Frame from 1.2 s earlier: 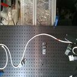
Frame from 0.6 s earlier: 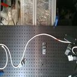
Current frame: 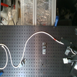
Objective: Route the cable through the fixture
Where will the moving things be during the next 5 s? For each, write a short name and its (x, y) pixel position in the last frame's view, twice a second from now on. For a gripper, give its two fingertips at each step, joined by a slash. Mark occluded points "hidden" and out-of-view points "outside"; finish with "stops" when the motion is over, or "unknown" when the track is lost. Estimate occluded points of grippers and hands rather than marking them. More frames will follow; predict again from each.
white cable with red marker: (26, 45) (26, 45) (26, 45) (25, 45) (24, 44) (24, 44) (24, 44) (24, 44) (24, 44) (23, 43) (23, 43)
black robot gripper: (61, 40)/(62, 42) (61, 42)/(61, 44) (62, 41)/(61, 43) (59, 38)/(58, 40) (57, 35)/(56, 37) (56, 35)/(56, 38) (54, 38)/(55, 40) (54, 42)/(55, 42) (53, 45)/(55, 44) (50, 44)/(52, 43) (43, 47)/(45, 46)

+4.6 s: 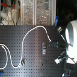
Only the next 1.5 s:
black robot gripper: (50, 43)/(51, 43) (42, 48)/(44, 47) (40, 51)/(42, 51) (40, 53)/(42, 52)

